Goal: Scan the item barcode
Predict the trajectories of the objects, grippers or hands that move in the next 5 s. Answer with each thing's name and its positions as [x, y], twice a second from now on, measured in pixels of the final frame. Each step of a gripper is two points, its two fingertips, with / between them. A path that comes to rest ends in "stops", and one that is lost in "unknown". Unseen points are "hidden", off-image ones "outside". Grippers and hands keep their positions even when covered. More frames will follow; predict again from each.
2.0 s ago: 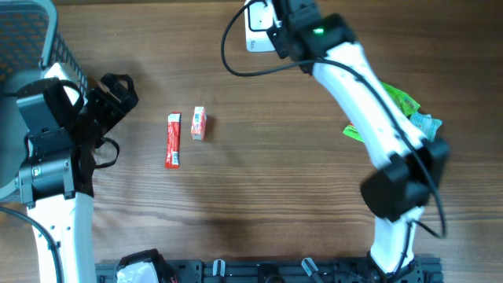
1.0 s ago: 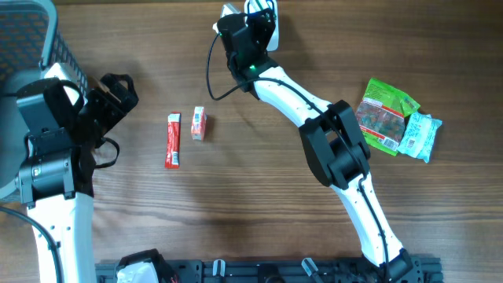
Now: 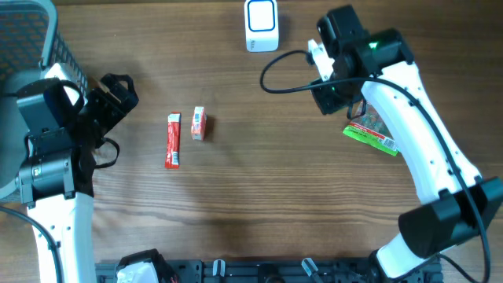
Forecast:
robot's right gripper: [325, 101]/[333, 97] [352, 115]/[360, 114] [369, 112]/[379, 112] [356, 107]/[391, 110] [246, 97]/[274, 96] [177, 125]/[212, 120] [191, 129]/[203, 128] [234, 112]/[239, 111] [292, 126]/[298, 124] [290, 140]/[301, 136] [276, 138]/[308, 125]

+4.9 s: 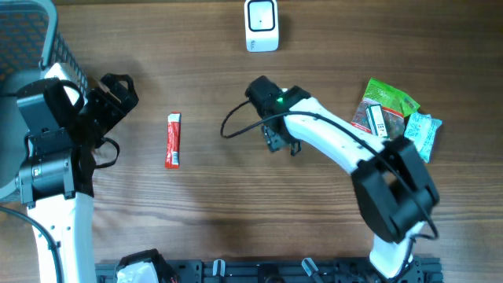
red tissue pack: hidden [284, 126] [284, 126] [284, 126] [284, 125] [289, 98] [320, 49] hidden hidden hidden hidden
robot's right gripper: [280, 140]/[307, 128] [296, 120]/[315, 118] [288, 117]/[302, 116] [287, 124]/[296, 124] [287, 125]/[293, 125] [294, 100]/[295, 100] [339, 73]/[340, 73] outside outside [266, 7]/[266, 7] [269, 11]/[269, 10]

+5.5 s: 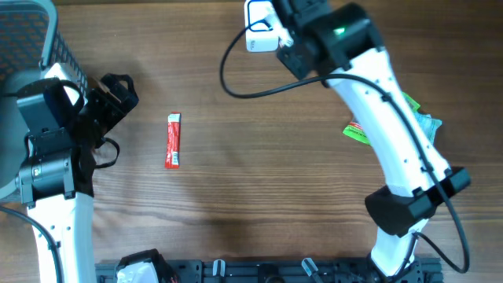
red stick sachet: [173, 140] [173, 140] [173, 140] [173, 140] hidden [173, 140] [216, 134] [253, 133] [260, 134] [260, 134] hidden
robot's right gripper: [308, 54]/[309, 53] [338, 112]/[348, 110] [306, 109]/[335, 106] [186, 119]/[215, 110] [155, 150]/[191, 135] [164, 151]/[186, 142] [209, 141]/[215, 136] [263, 147]/[274, 137] [273, 130]/[289, 121] [268, 152]/[284, 147] [216, 186]/[231, 179]

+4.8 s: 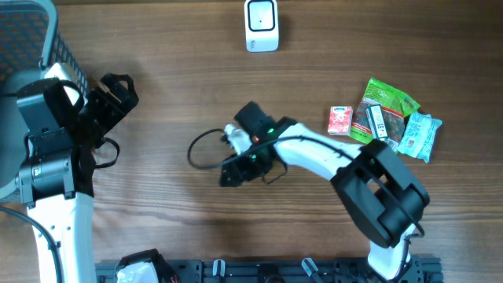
red stick sachet: hidden hidden hidden [243, 140] hidden [243, 136] [248, 141] [263, 154] [273, 165] stops
robot's right gripper: [222, 184]/[238, 177] [242, 140]/[256, 138] [260, 133]/[279, 134] [213, 172]/[233, 168] [193, 124]/[213, 119] [220, 110]/[221, 110] [244, 123]/[244, 123] [262, 136]/[269, 134] [260, 157]/[268, 154] [264, 162]/[266, 160] [251, 181]/[254, 178]

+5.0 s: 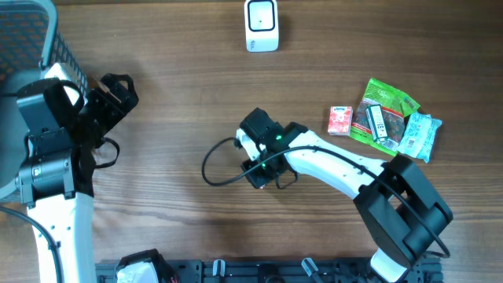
red stick sachet: [273, 165] [269, 163] [264, 160] [262, 151] [262, 147] [262, 148] [260, 152] [258, 161] [257, 161] [260, 160] [276, 147]
robot's right gripper: [251, 181]/[254, 178] [266, 188]/[268, 188] [258, 179]/[265, 175] [243, 148]/[246, 146] [266, 144]/[279, 122] [275, 146]/[280, 125] [273, 179]/[284, 163] [271, 173]/[283, 162] [271, 172]/[279, 167] [265, 179]/[273, 173] [288, 158]/[291, 156]

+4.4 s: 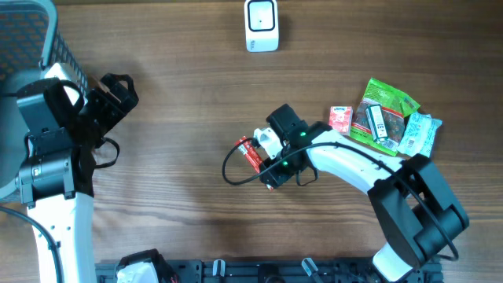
red stick sachet: [256, 163] [273, 150] [286, 140] [290, 144] [294, 130] hidden hidden hidden [286, 19] [275, 31] hidden
robot's right gripper: [263, 181]/[273, 172] [277, 166]/[280, 165] [293, 155]/[303, 151] [292, 159]/[292, 159] [303, 137]/[304, 137] [305, 136]/[305, 136] [321, 54]/[321, 54] [293, 28]/[293, 28] [294, 28]/[294, 27] [285, 40]/[285, 40] [312, 65]/[312, 65]

